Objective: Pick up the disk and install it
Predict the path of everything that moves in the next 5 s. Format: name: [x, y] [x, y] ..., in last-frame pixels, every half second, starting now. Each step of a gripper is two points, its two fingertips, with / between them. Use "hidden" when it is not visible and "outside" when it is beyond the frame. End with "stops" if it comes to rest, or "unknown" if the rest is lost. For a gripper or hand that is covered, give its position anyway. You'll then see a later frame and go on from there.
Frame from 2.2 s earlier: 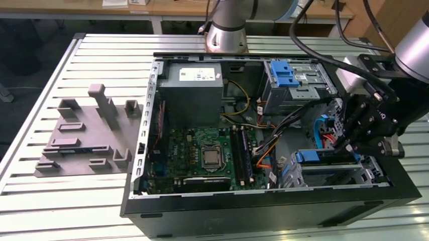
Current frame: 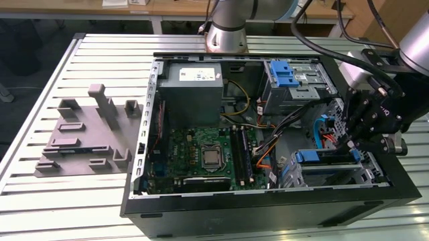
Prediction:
gripper: [341, 150]/[343, 153] [342, 151]/[342, 151] [342, 151]/[342, 151] [342, 151]/[342, 151] [342, 151]/[342, 151] [342, 151]/[343, 151] [345, 148]/[345, 148] [345, 146]/[345, 146] [343, 144]/[343, 144] [338, 143]/[339, 143] [337, 140]/[337, 140]

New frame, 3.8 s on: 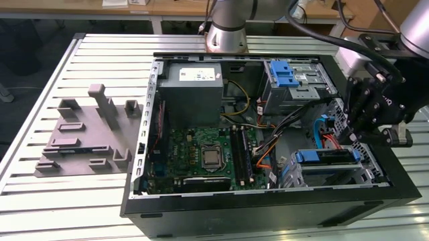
gripper: [344, 145]/[344, 145] [341, 143]/[341, 143] [337, 142]/[337, 142] [338, 137]/[338, 138] [337, 134]/[338, 135] [335, 132]/[335, 132] [333, 128]/[333, 129] [331, 125]/[331, 125] [329, 122]/[329, 122] stops

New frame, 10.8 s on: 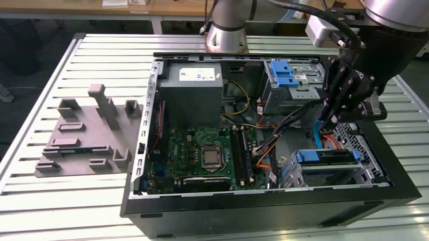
gripper: [324, 122]/[327, 129] [323, 123]/[326, 130] [324, 126]/[325, 129] [324, 129]/[325, 132] [324, 132]/[326, 135] [325, 134]/[326, 138] [325, 137]/[327, 140] [326, 141]/[328, 144] [326, 145]/[328, 148] [327, 147]/[328, 150] [326, 146]/[329, 154]

